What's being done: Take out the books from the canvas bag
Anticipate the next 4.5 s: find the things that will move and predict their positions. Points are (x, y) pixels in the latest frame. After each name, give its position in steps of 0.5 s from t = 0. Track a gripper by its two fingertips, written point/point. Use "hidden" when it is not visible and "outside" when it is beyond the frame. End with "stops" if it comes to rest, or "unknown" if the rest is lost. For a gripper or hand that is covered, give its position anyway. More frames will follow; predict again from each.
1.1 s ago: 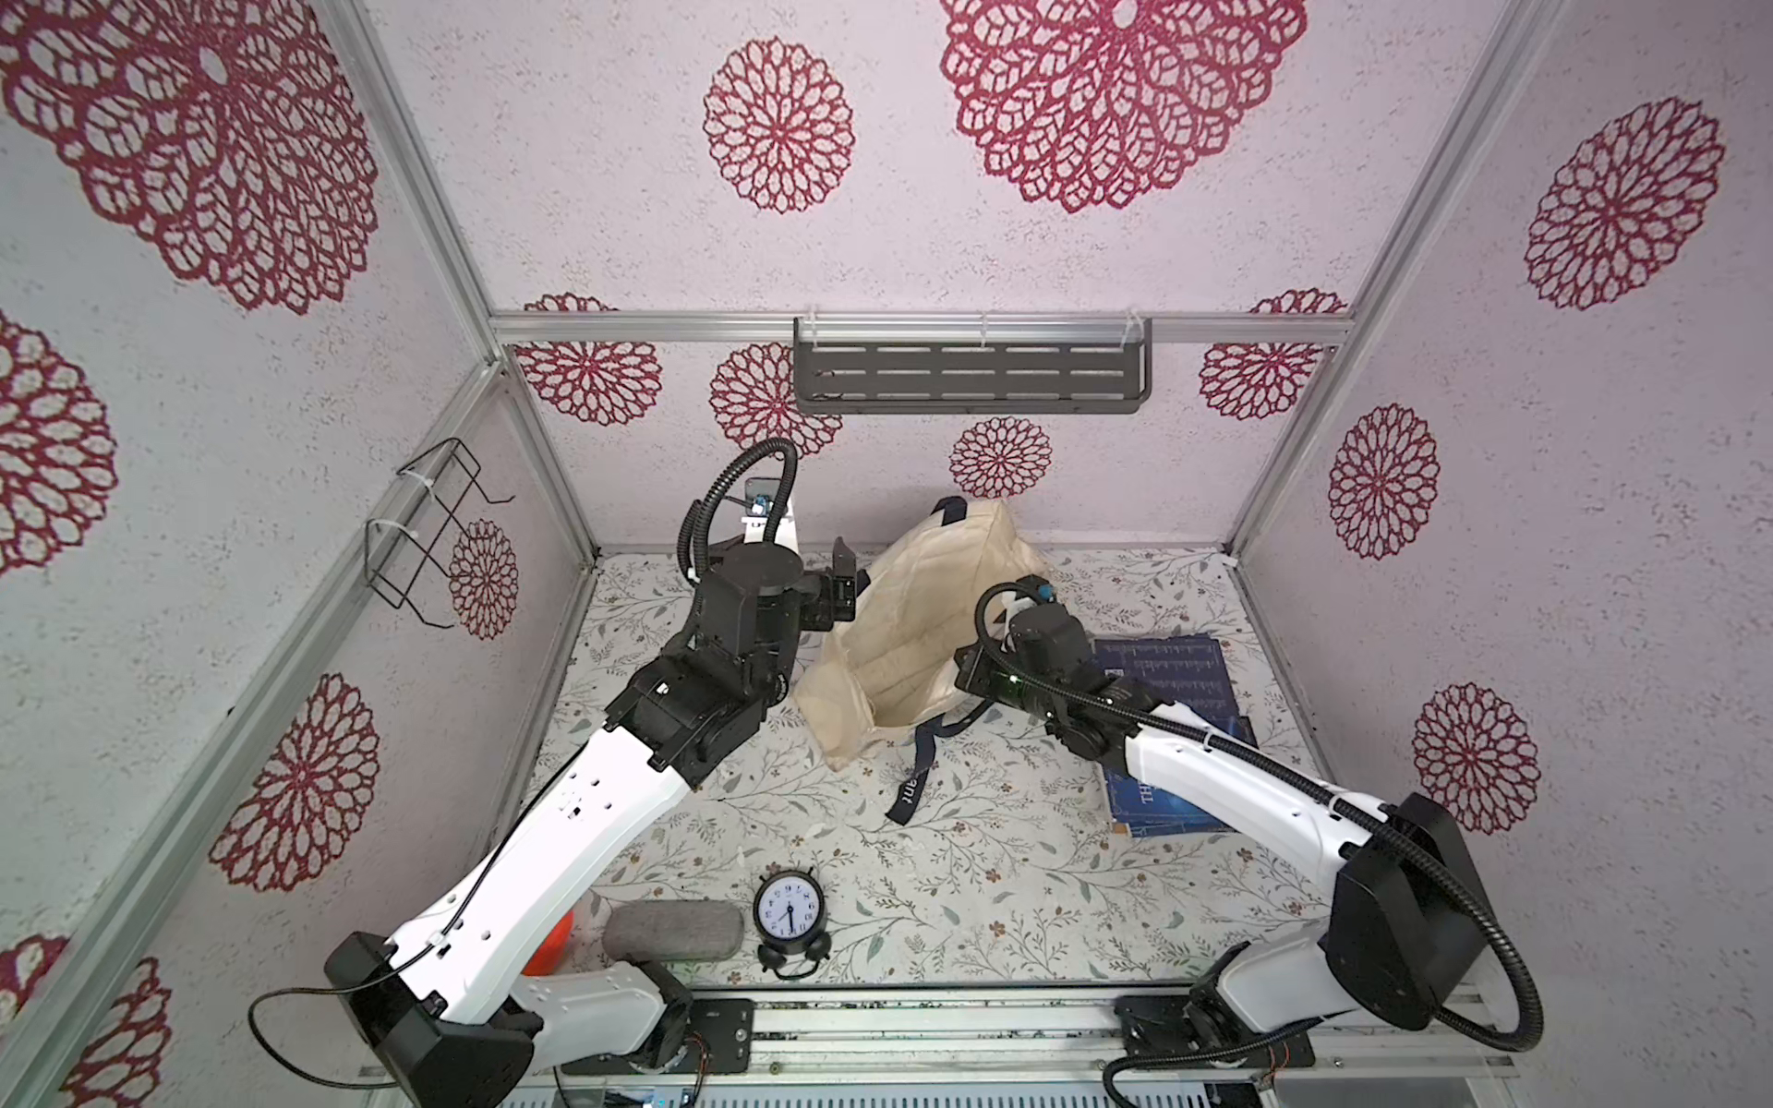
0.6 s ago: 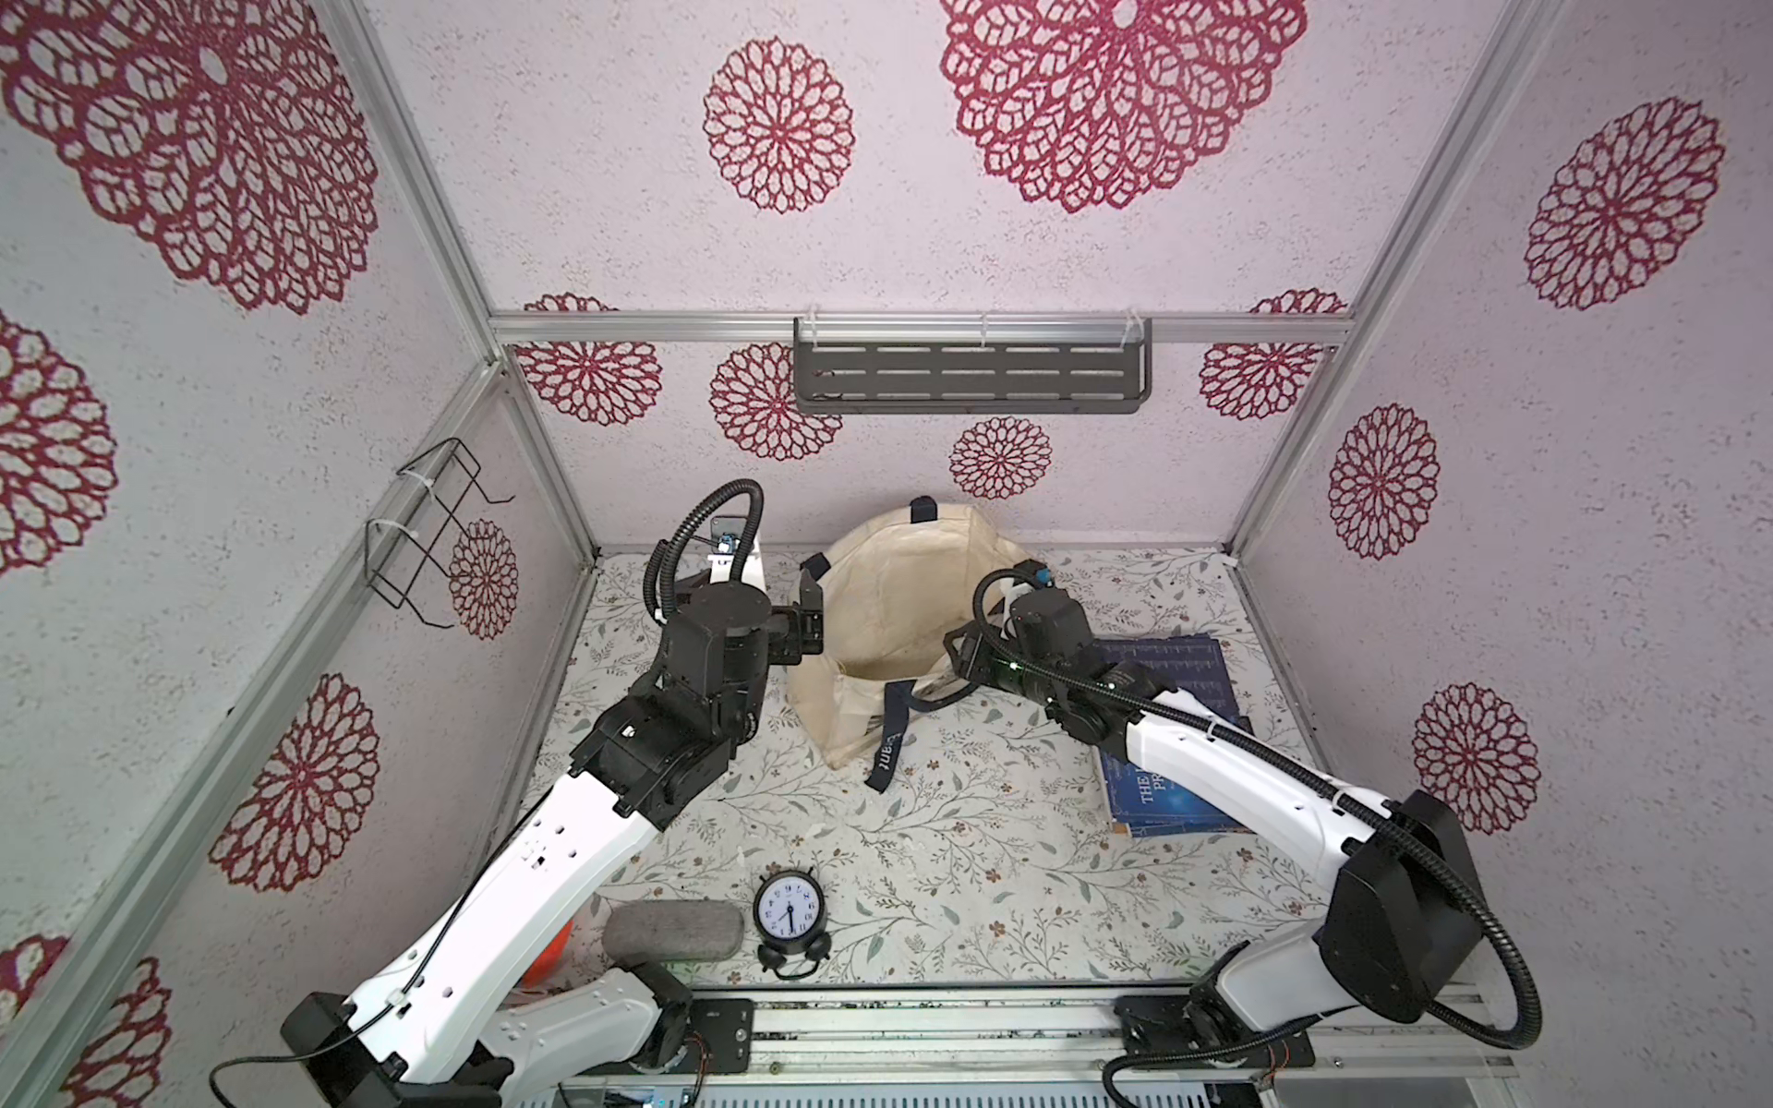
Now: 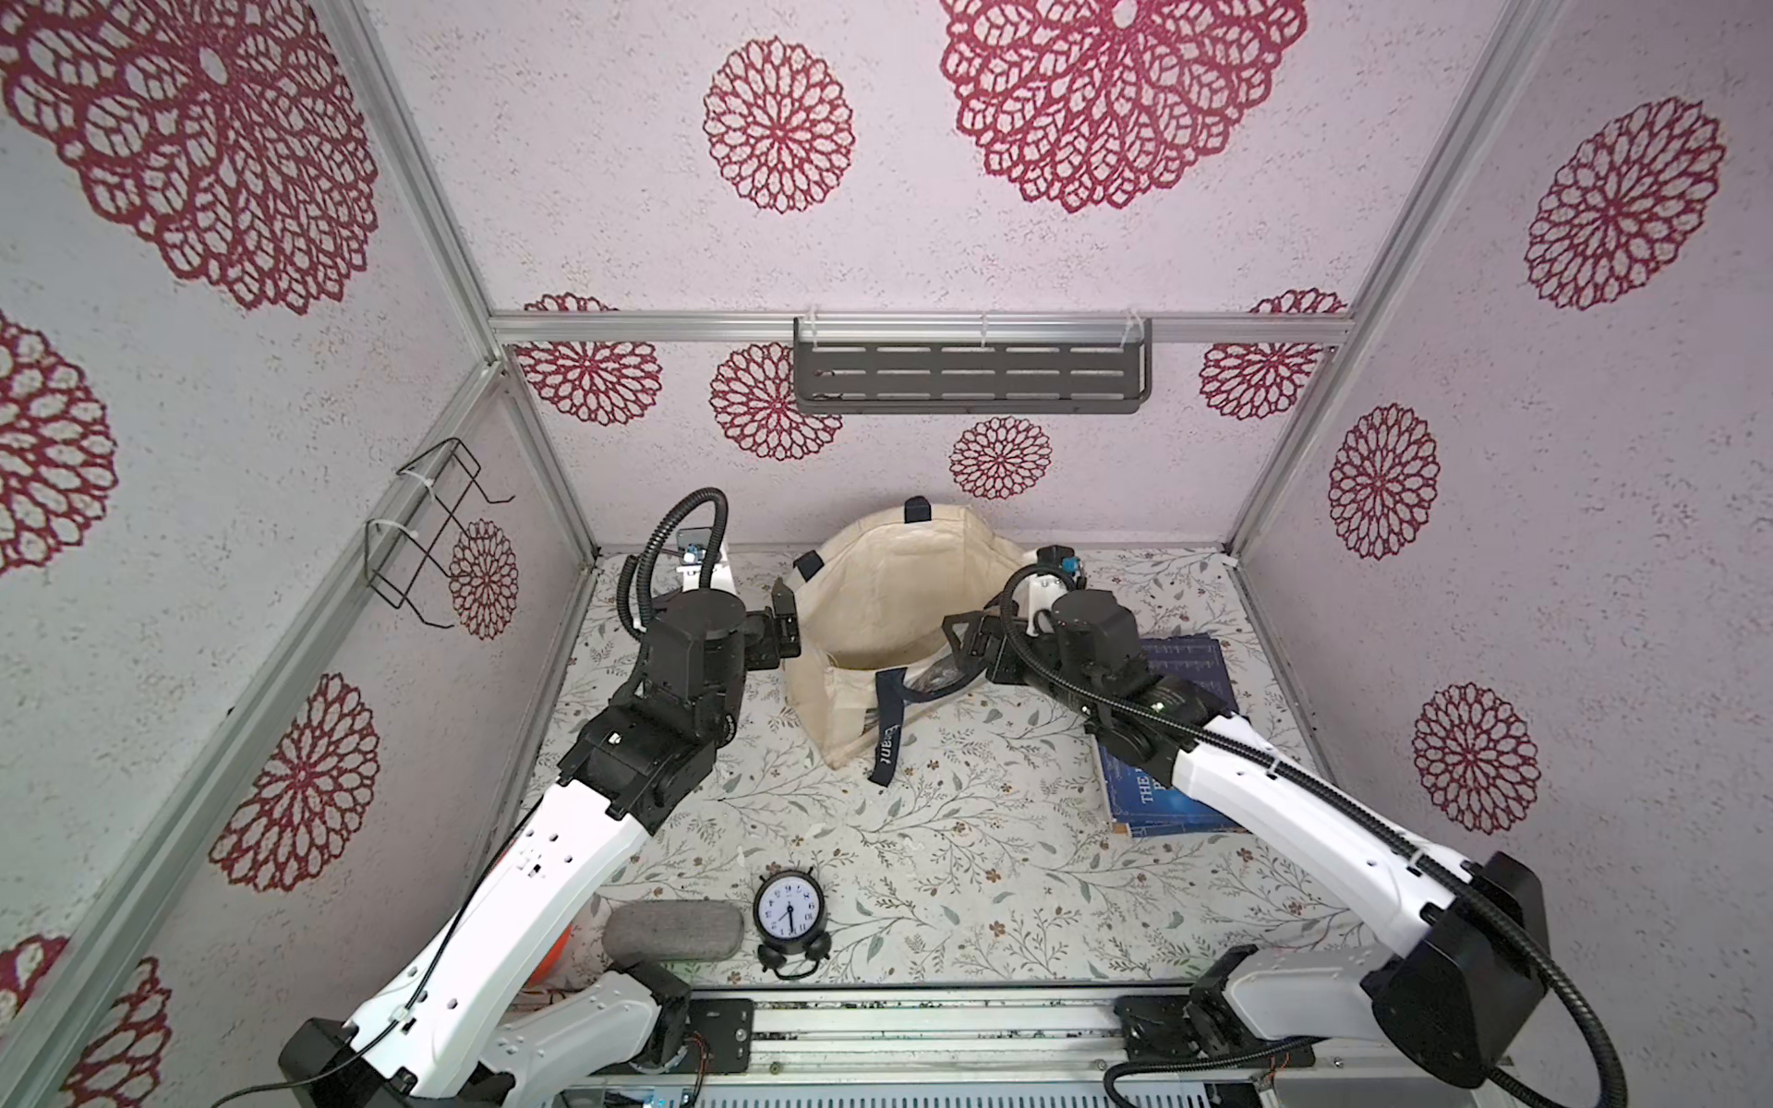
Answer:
robot's left gripper: (689, 593)/(777, 584) (575, 651)/(657, 609) (560, 725)/(629, 677) (589, 719)/(659, 685) (586, 708)/(657, 676) (596, 704)/(667, 677) (606, 703)/(675, 681) (605, 700)/(674, 680) stops
robot's right gripper: (947, 622)/(1008, 628) (1101, 597)/(1173, 617) (1168, 682)/(1246, 711) (1185, 700)/(1260, 727) (1164, 699)/(1238, 719) (1160, 688)/(1233, 705) stops

